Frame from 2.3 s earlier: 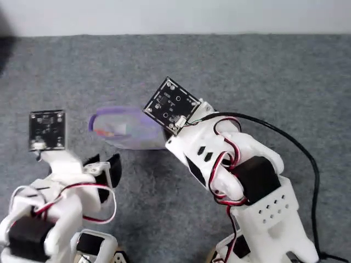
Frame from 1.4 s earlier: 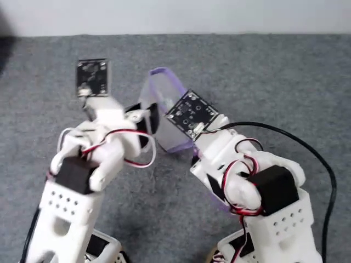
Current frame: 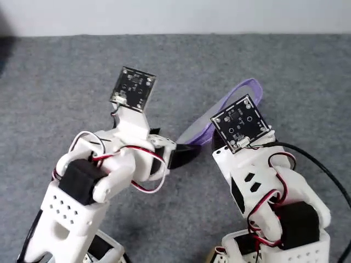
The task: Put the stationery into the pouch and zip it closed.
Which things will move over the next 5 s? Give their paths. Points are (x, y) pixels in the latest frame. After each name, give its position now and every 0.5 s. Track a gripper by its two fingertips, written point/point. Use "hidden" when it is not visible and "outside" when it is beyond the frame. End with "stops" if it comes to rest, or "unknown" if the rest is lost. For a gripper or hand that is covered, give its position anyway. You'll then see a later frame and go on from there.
translucent pouch with purple zipper: (222, 125) (223, 123) (222, 119) (214, 113) (196, 111) (189, 125) (181, 135) (172, 147) (166, 153) stops
left gripper: (160, 128)/(202, 146) (172, 117)/(210, 136) (182, 113)/(215, 133) (189, 108)/(211, 125) (187, 108)/(196, 110) (179, 119)/(185, 122) (170, 129)/(176, 131) (159, 140)/(165, 142) (152, 147)/(158, 148) stops
right gripper: (214, 135)/(219, 132) (214, 129)/(218, 127) (214, 129)/(218, 126) (214, 130)/(218, 128) (218, 126)/(222, 123) (226, 94)/(230, 92) (237, 80)/(241, 78) (257, 77)/(261, 76) (254, 95)/(259, 93) (226, 119)/(233, 117) (216, 117)/(227, 112)

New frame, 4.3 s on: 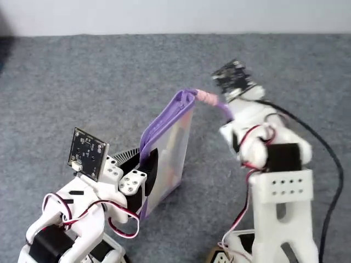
translucent pouch with purple zipper: (165, 153) (164, 153) (161, 153) (138, 141) (137, 131) (156, 160) (171, 182) (180, 195) stops
left gripper: (151, 146)/(157, 148) (150, 147)/(156, 149) (147, 147)/(153, 148) (125, 133)/(132, 133) (131, 134)/(138, 135) (157, 152)/(185, 172) (133, 133)/(168, 145) (112, 128)/(150, 134) (87, 144)/(100, 143) (88, 156)/(94, 156) (97, 165)/(100, 165)
right gripper: (230, 121)/(235, 118) (220, 118)/(230, 114) (212, 116)/(225, 110) (216, 116)/(227, 112) (217, 116)/(228, 112) (227, 128)/(237, 124) (237, 140)/(246, 138) (239, 153)/(247, 151) (234, 163)/(240, 162) (229, 174)/(234, 172) (224, 176)/(228, 175)

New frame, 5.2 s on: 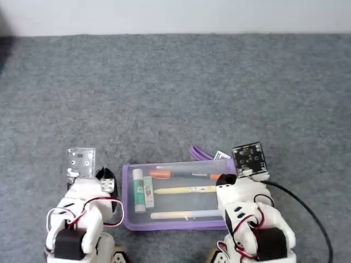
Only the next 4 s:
left gripper: (103, 168)/(106, 168) (106, 178)/(109, 179) stops
right gripper: (222, 175)/(225, 174) (245, 189)/(248, 188) (244, 191)/(248, 191) stops

